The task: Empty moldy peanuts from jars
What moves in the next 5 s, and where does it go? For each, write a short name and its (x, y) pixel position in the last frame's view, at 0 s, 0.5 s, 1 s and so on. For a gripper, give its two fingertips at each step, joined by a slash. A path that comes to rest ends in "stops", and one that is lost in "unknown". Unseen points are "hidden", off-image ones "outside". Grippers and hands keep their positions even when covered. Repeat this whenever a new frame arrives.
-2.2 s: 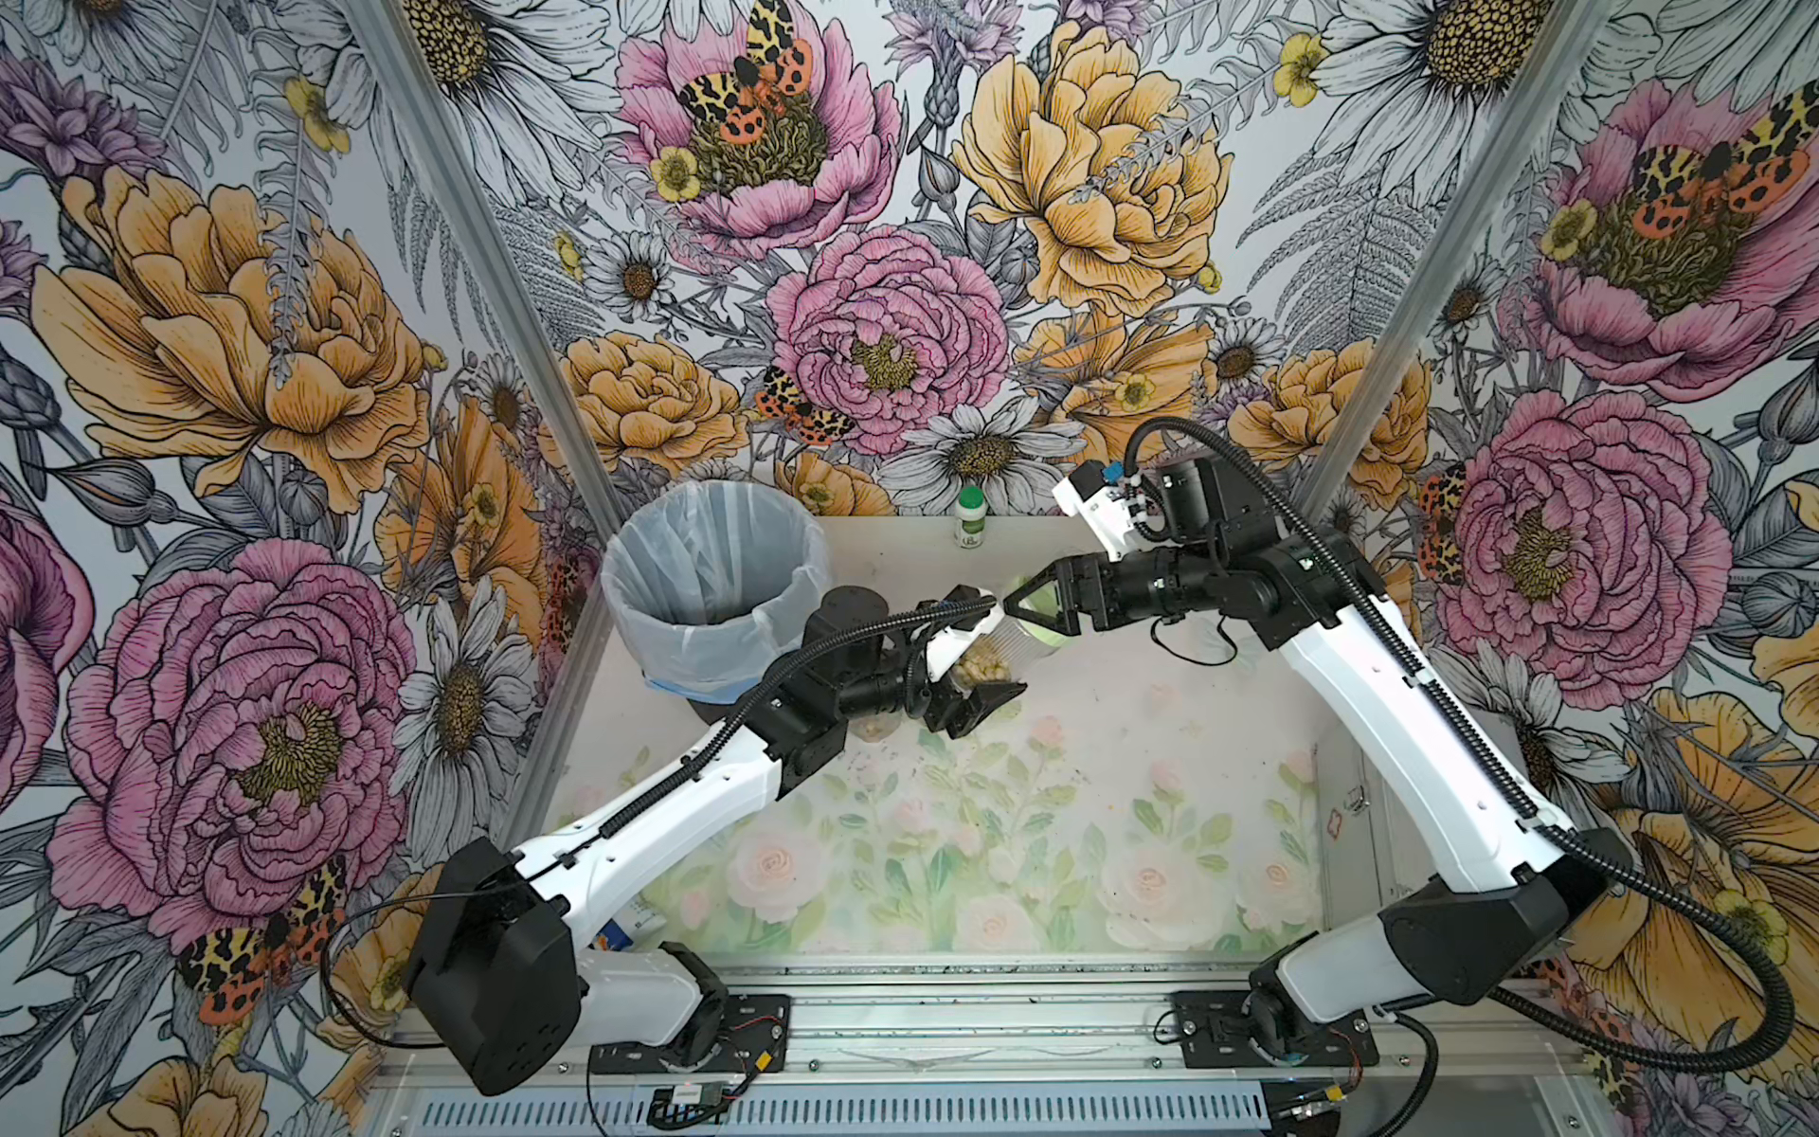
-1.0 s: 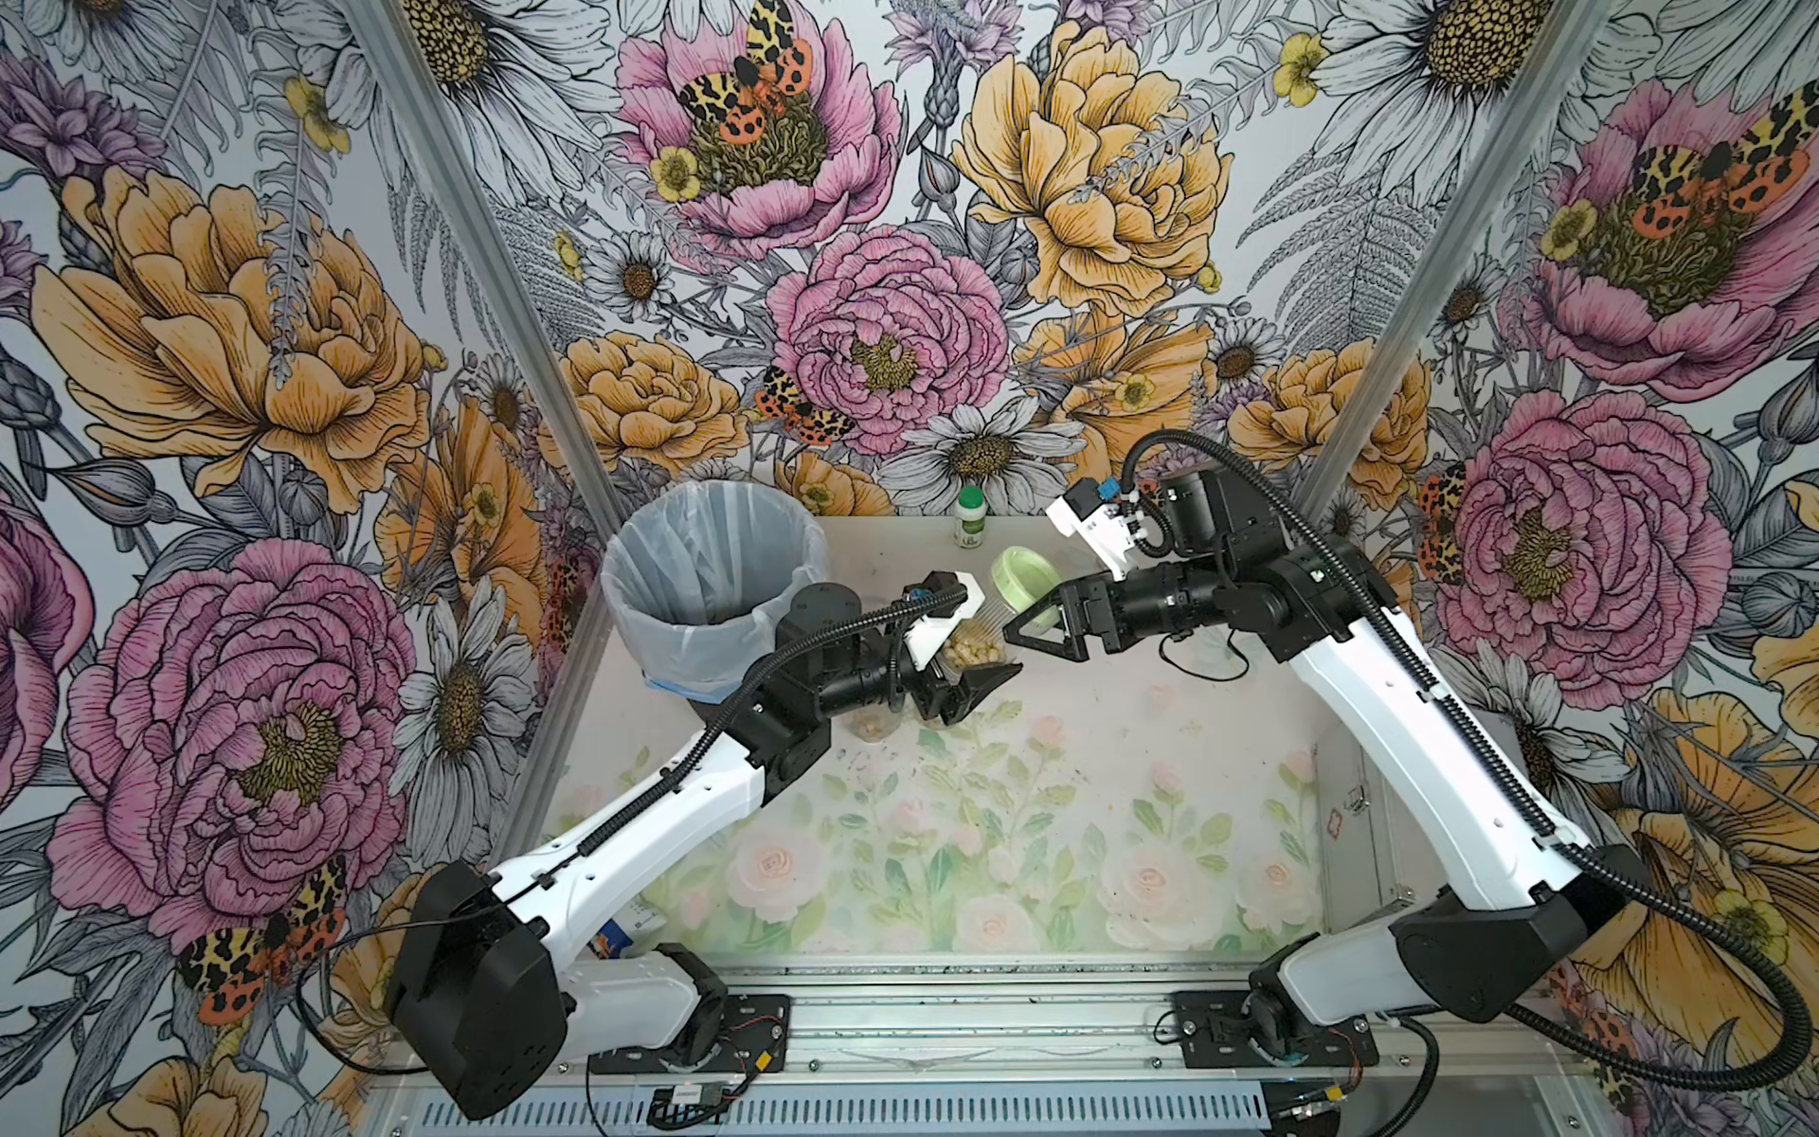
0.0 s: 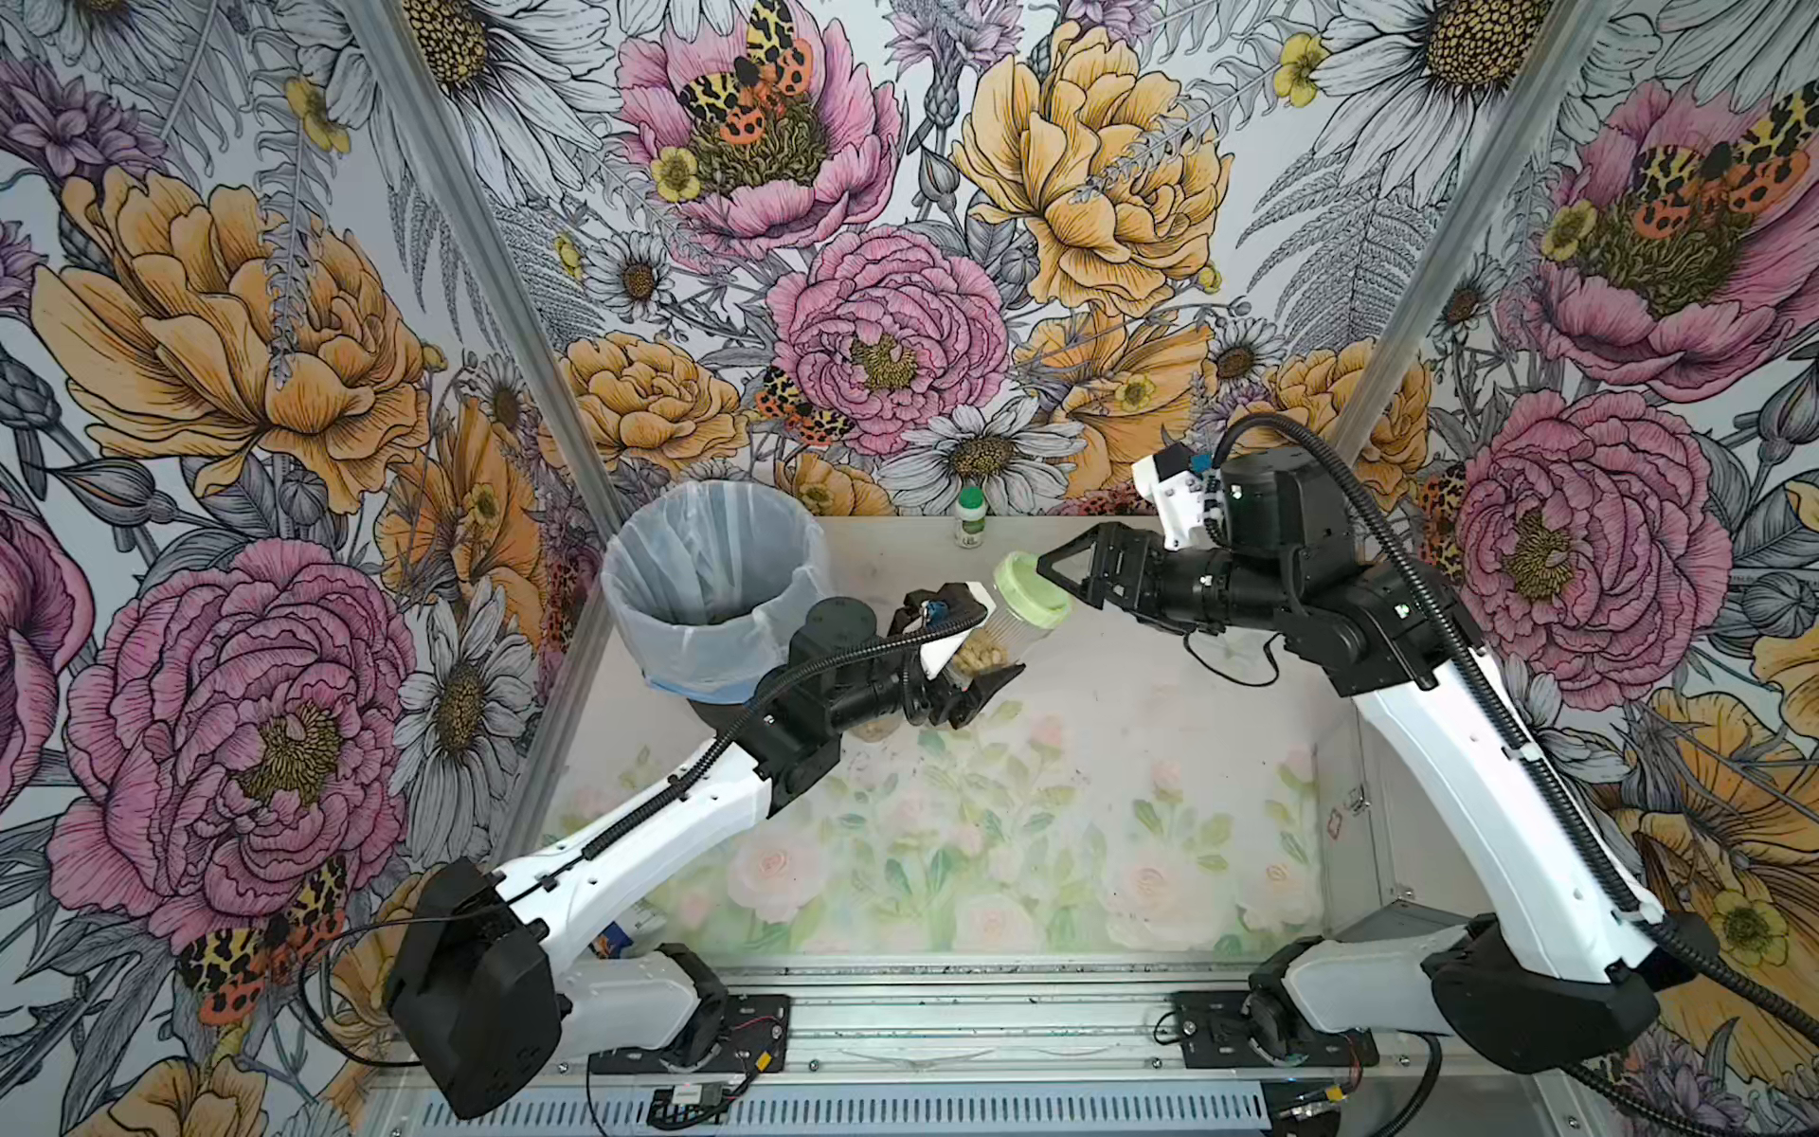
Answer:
clear jar of peanuts: (998, 628) (998, 628) (995, 625) (993, 623) (987, 619) (968, 607) stops
light green jar lid: (1032, 588) (1032, 588) (1029, 588) (1025, 586) (1020, 580) (1002, 564) (995, 559) stops
robot's left gripper: (978, 604)/(1019, 665) (977, 604)/(1019, 663) (977, 603)/(1018, 663) (974, 601)/(1015, 661) (970, 601)/(1012, 659) (950, 587)/(994, 642) (945, 591)/(990, 646) (944, 585)/(989, 638) (946, 582)/(992, 636) stops
robot's right gripper: (1042, 563)/(1099, 585) (1010, 544)/(1069, 574) (996, 550)/(1057, 577) (994, 552)/(1055, 577) (994, 562)/(1056, 586) (1000, 568)/(1060, 590) (1002, 570)/(1061, 591) (1005, 568)/(1064, 588) (1008, 566)/(1065, 586) (1014, 552)/(1070, 567) (975, 543)/(1034, 548)

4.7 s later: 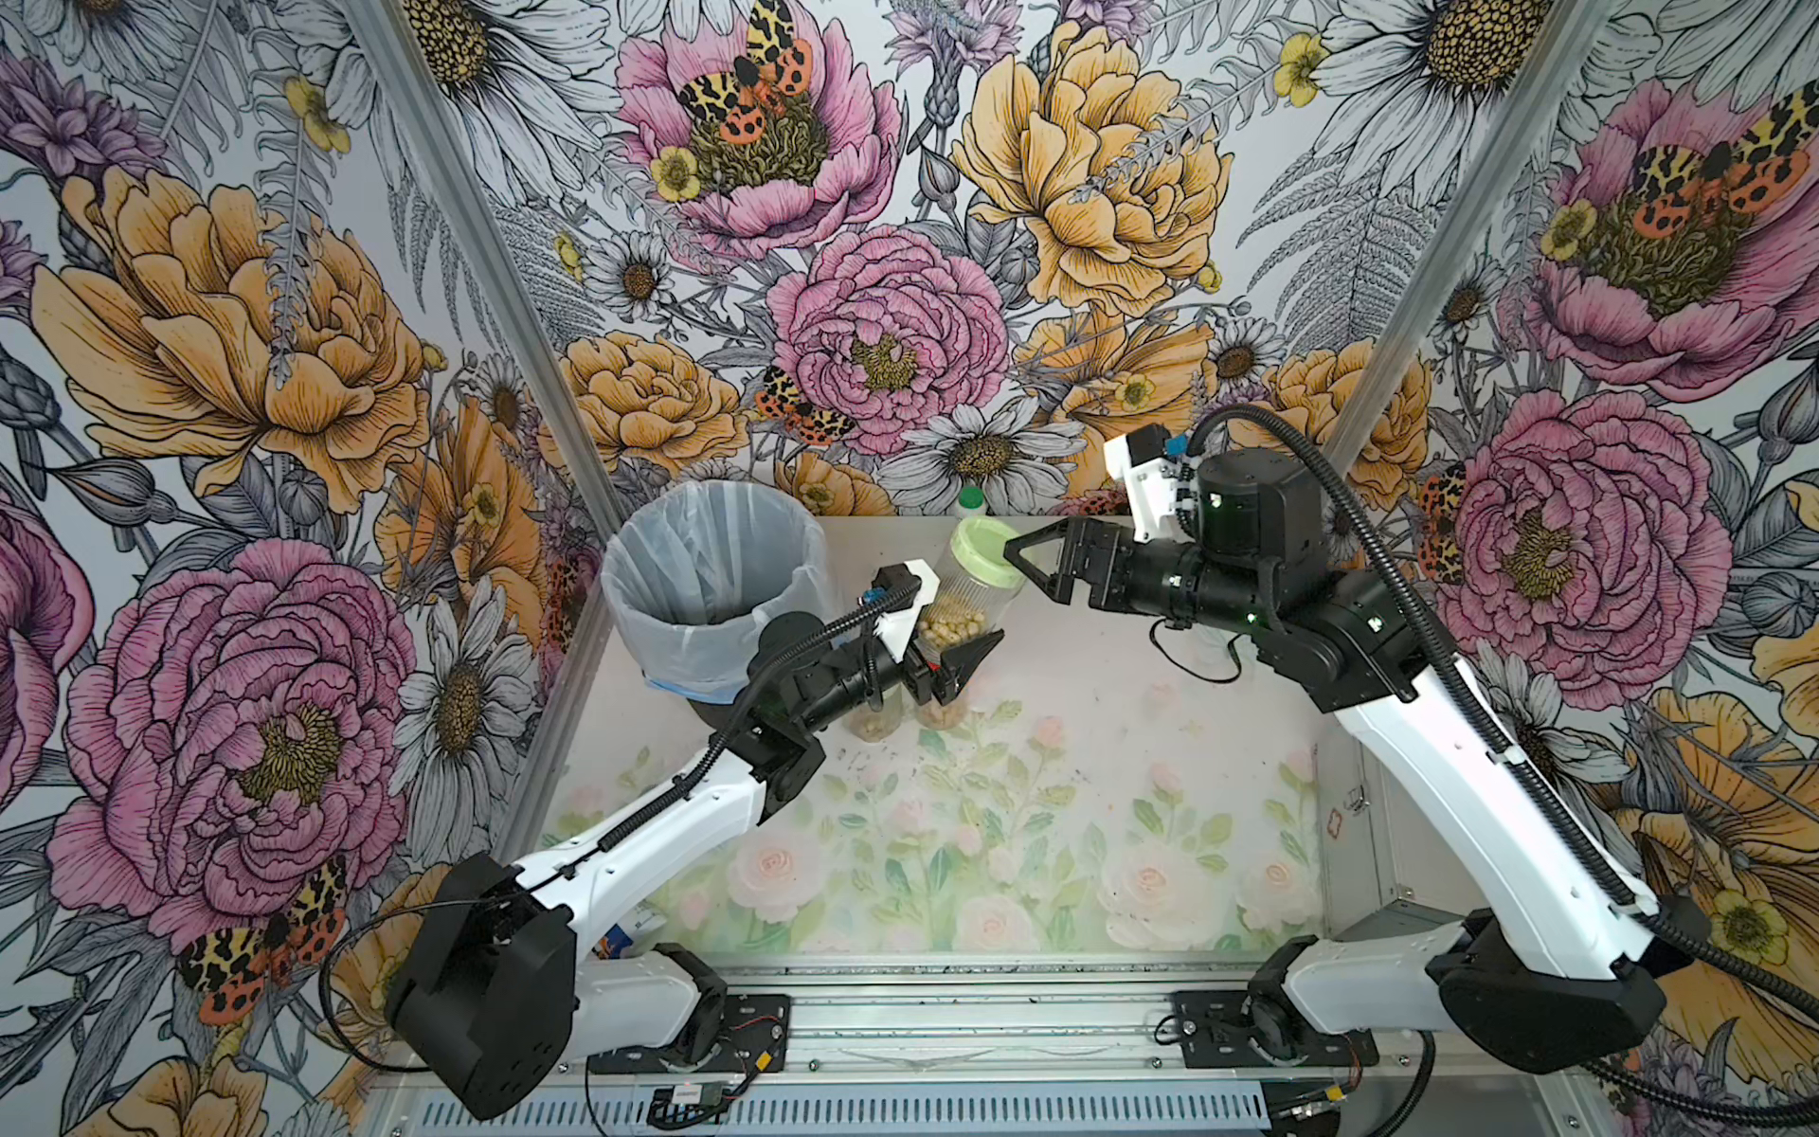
robot's right gripper: (1006, 550)/(1063, 560) (964, 542)/(1024, 545) (950, 547)/(1010, 548) (953, 545)/(1014, 544) (963, 555)/(1023, 550) (974, 557)/(1035, 551) (976, 568)/(1037, 562) (972, 555)/(1031, 548) (945, 552)/(1006, 546) (946, 551)/(1005, 545) (961, 556)/(1020, 549)

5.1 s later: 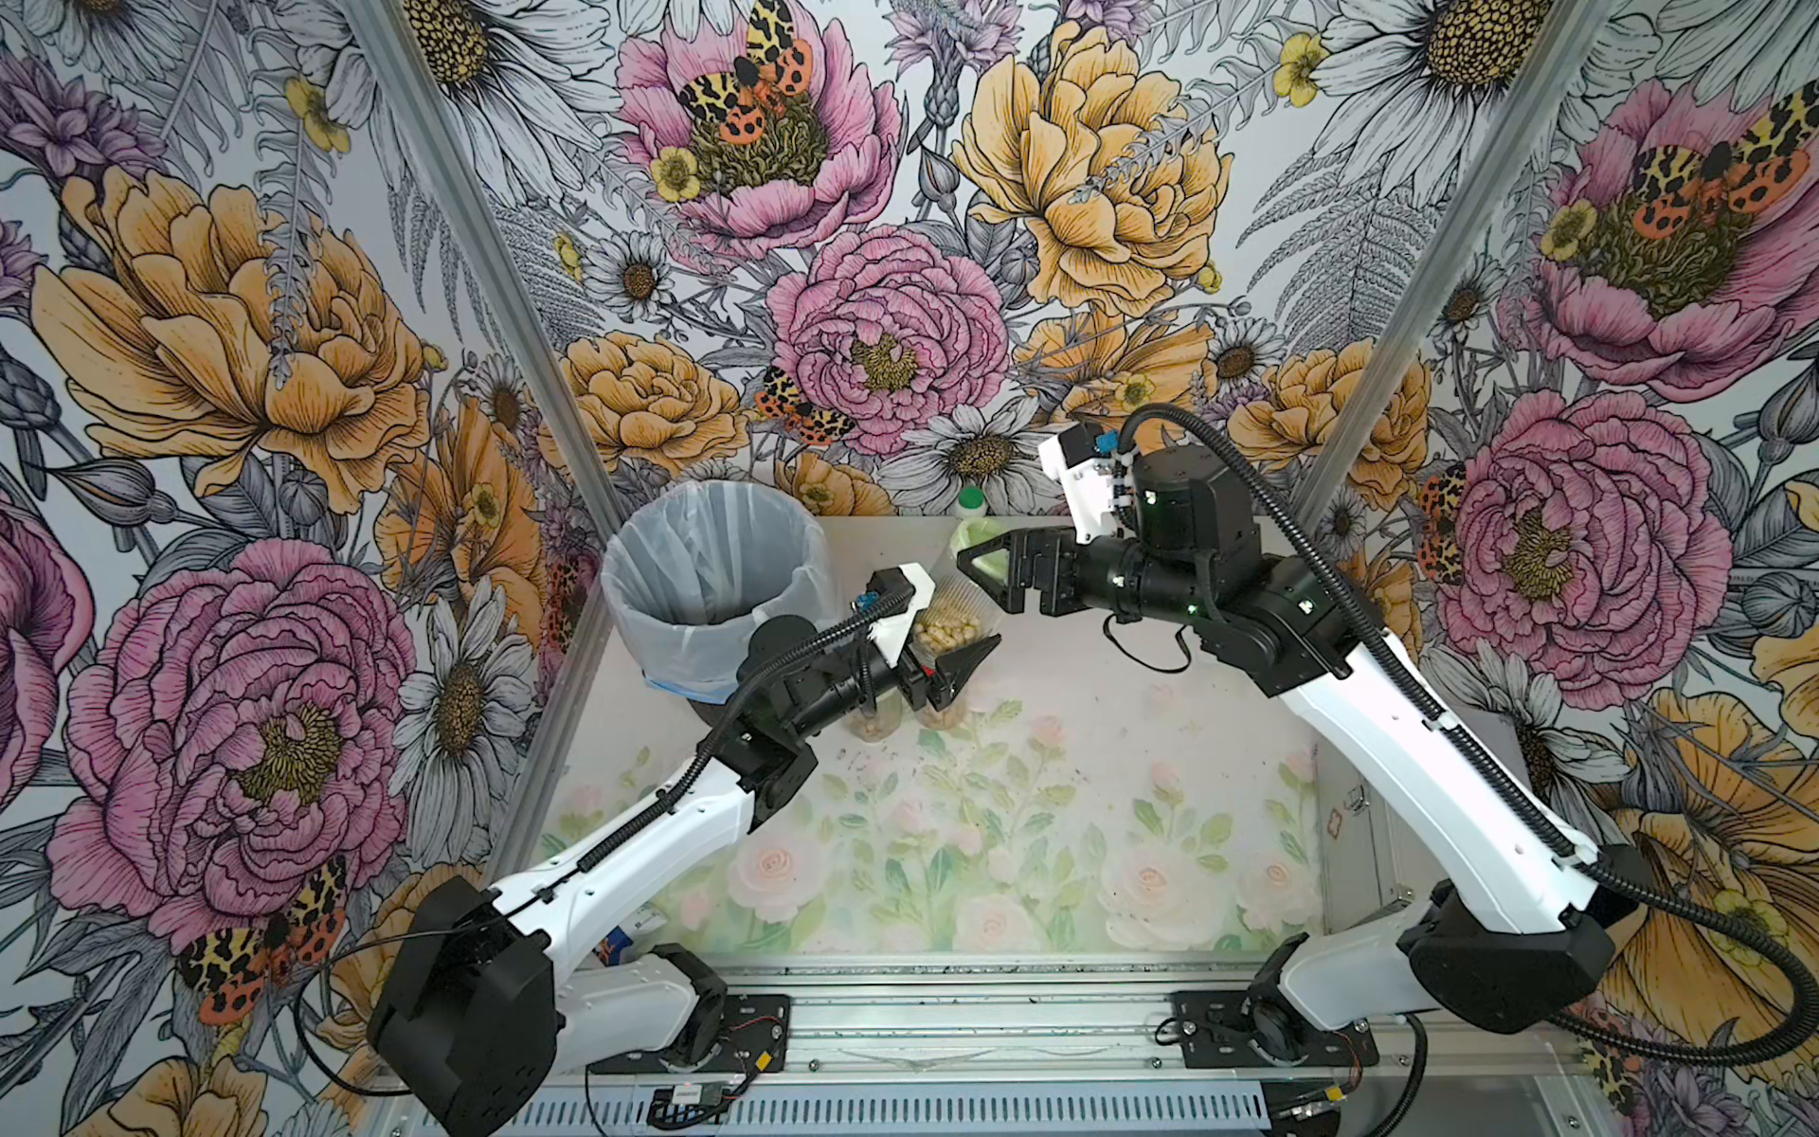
robot's right gripper: (963, 557)/(1022, 550) (972, 562)/(1031, 555) (984, 571)/(1043, 563) (989, 579)/(1049, 571) (1008, 591)/(1070, 583) (1012, 571)/(1070, 561) (957, 539)/(1017, 535) (956, 533)/(1017, 527) (946, 545)/(1006, 535) stops

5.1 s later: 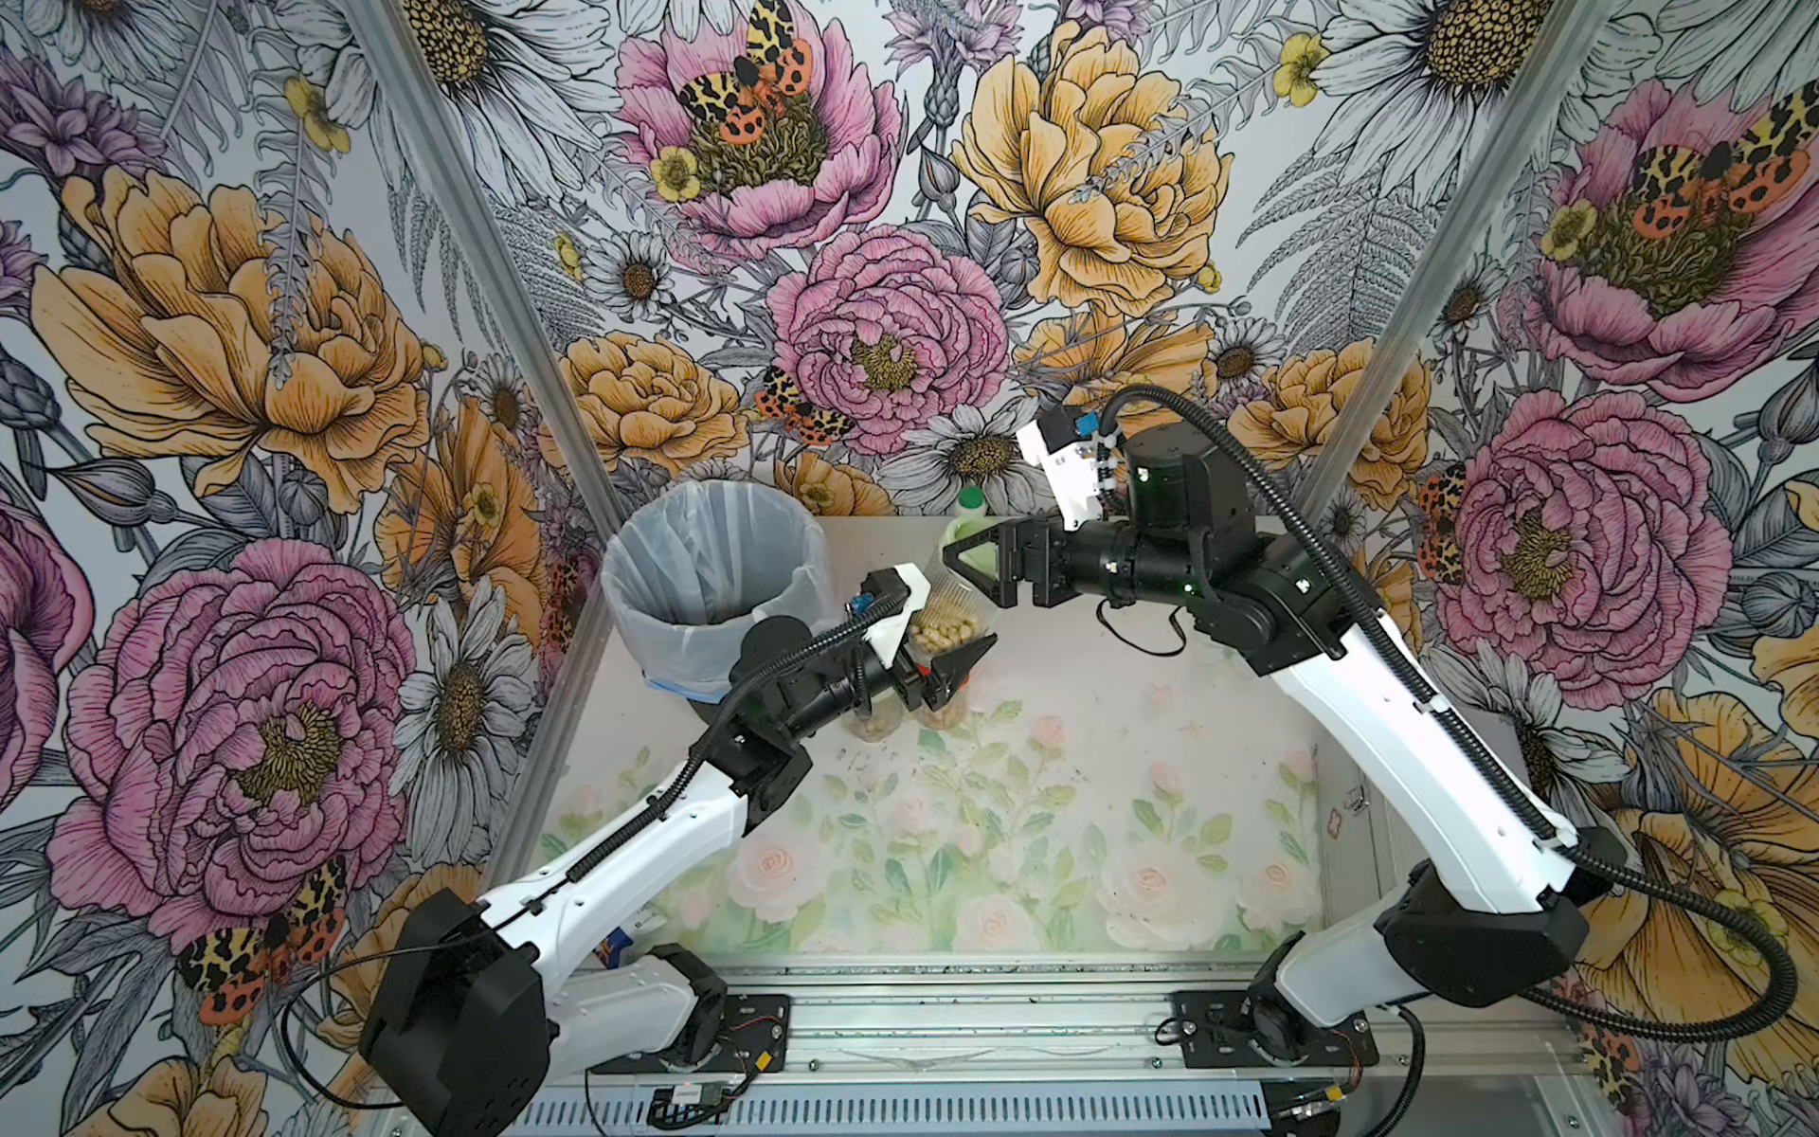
clear jar of peanuts: (955, 594) (956, 598) (958, 603) (965, 617) (973, 631) (979, 641) (977, 639) (973, 634) (969, 629) (967, 617) (957, 599)
light green jar lid: (975, 551) (975, 556) (975, 560) (989, 575) (1003, 588) (1013, 600) (1020, 595) (1074, 576) (1157, 565) (1182, 612) (1193, 627)
robot's left gripper: (948, 578)/(993, 636) (948, 582)/(993, 640) (952, 587)/(994, 647) (961, 598)/(999, 662) (967, 605)/(1000, 672) (974, 622)/(1002, 691) (969, 621)/(999, 688) (965, 621)/(996, 686) (960, 613)/(993, 677) (956, 600)/(991, 663) (944, 587)/(981, 648)
robot's right gripper: (945, 555)/(1001, 540) (950, 563)/(1001, 547) (952, 580)/(997, 545) (968, 601)/(1001, 552) (988, 616)/(1010, 561) (1004, 641)/(1016, 579) (1008, 631)/(1024, 571) (1051, 585)/(1080, 534) (1138, 583)/(1182, 573) (1159, 622)/(1207, 631) (1173, 628)/(1223, 641)

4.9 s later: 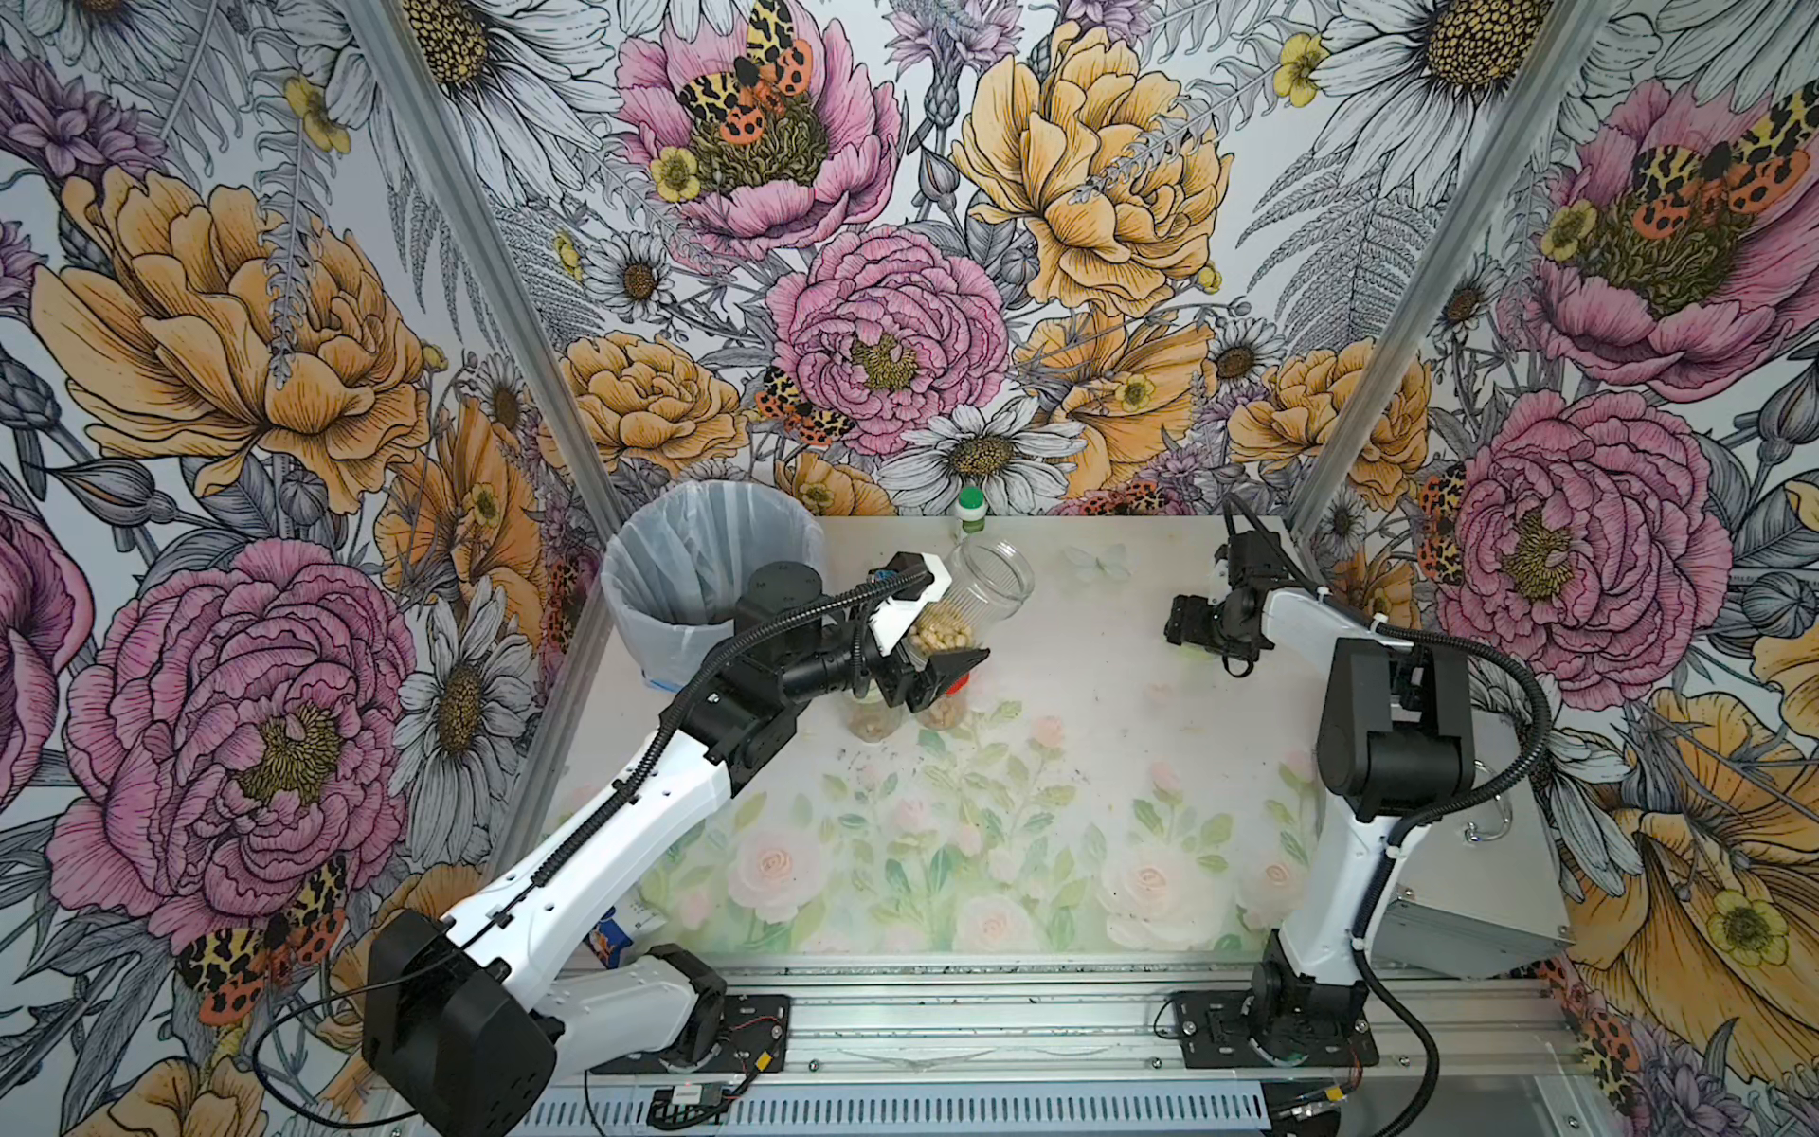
clear jar of peanuts: (961, 605) (941, 571) (895, 557) (747, 503) (728, 523) (755, 532) (772, 543) (780, 549) (767, 541) (771, 542) (788, 541)
robot's left gripper: (947, 588)/(984, 650) (919, 559)/(960, 618) (869, 548)/(917, 602) (702, 508)/(773, 551) (641, 520)/(704, 564) (648, 505)/(689, 563) (661, 512)/(688, 574) (663, 526)/(689, 587) (641, 528)/(673, 588) stops

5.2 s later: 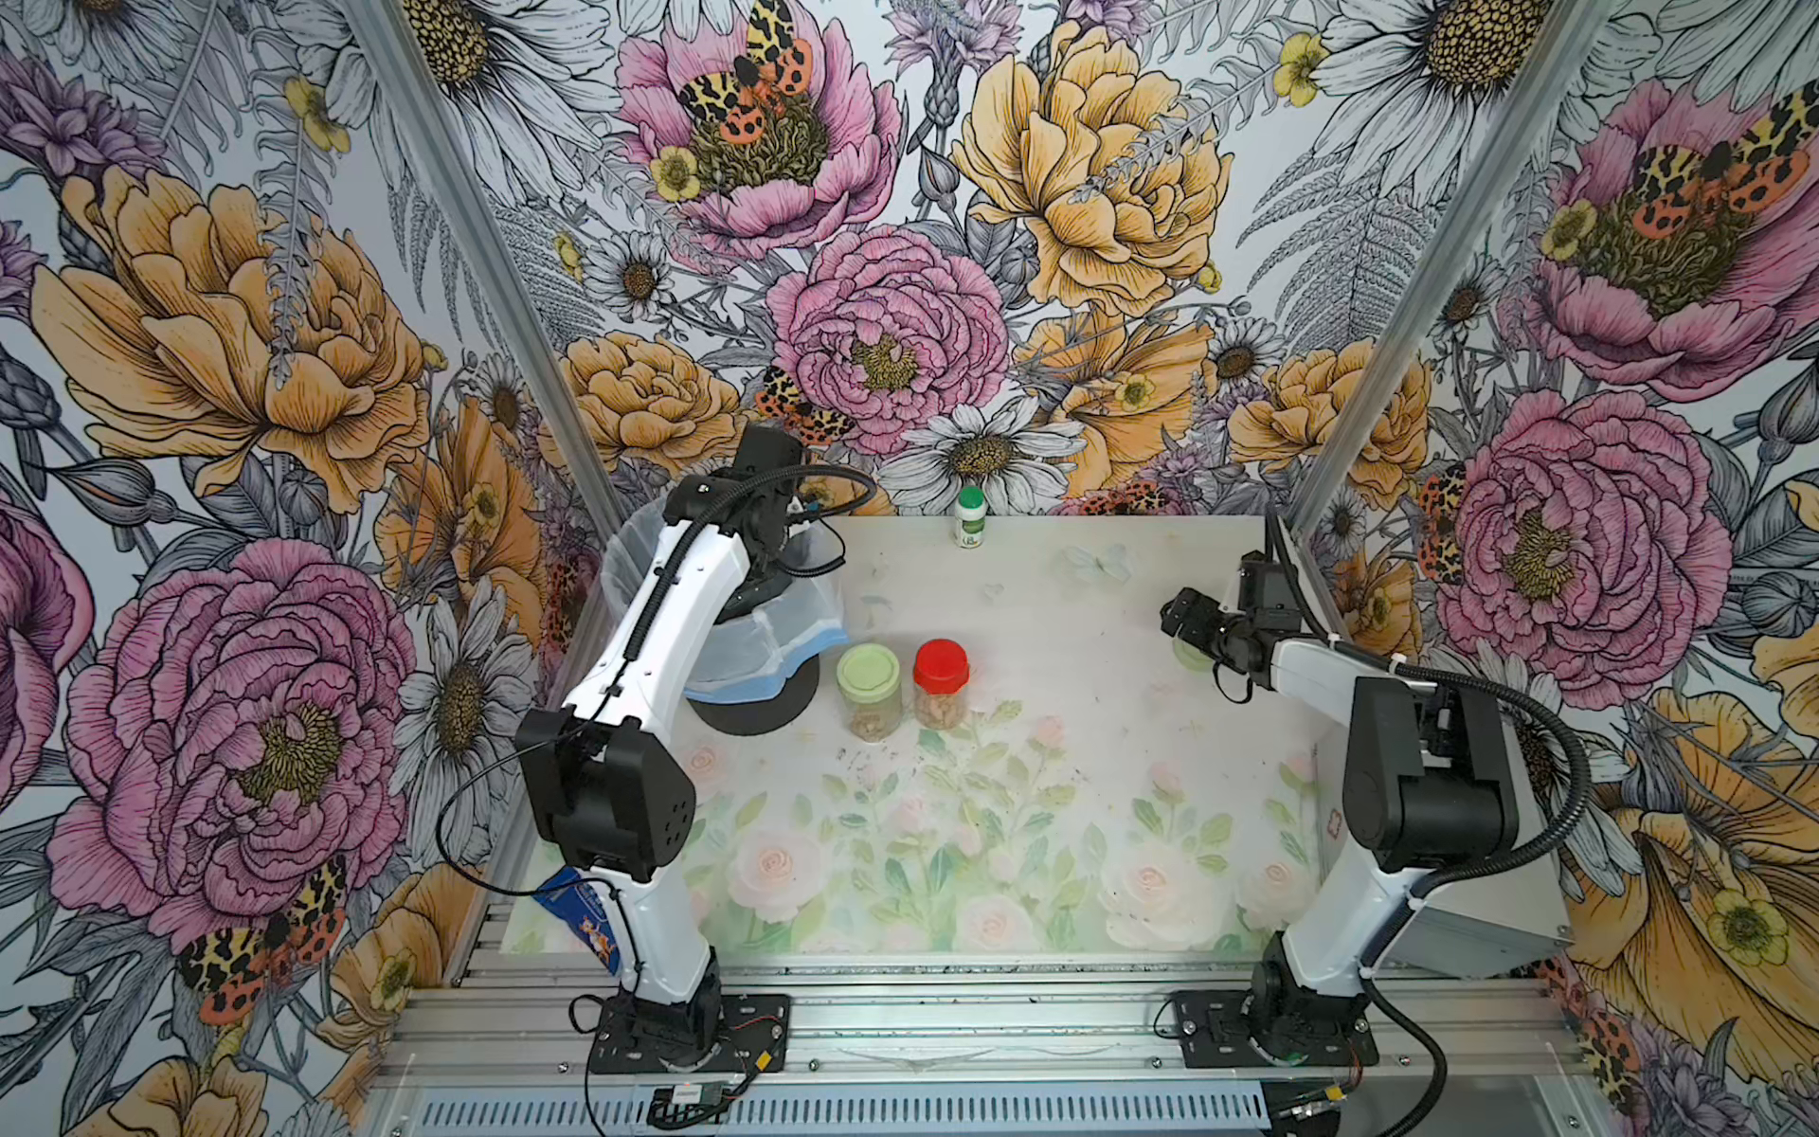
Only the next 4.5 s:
clear jar of peanuts: (796, 540) (782, 537) (767, 534) (753, 532) (773, 532) (759, 532) (733, 525) (746, 530) (770, 537) (747, 529)
robot's left gripper: (690, 524)/(720, 583) (664, 528)/(698, 585) (633, 530)/(683, 581) (633, 531)/(678, 585) (655, 521)/(695, 578) (638, 535)/(681, 590) (629, 530)/(676, 585) (623, 524)/(679, 575) (655, 547)/(699, 600) (628, 550)/(676, 602)

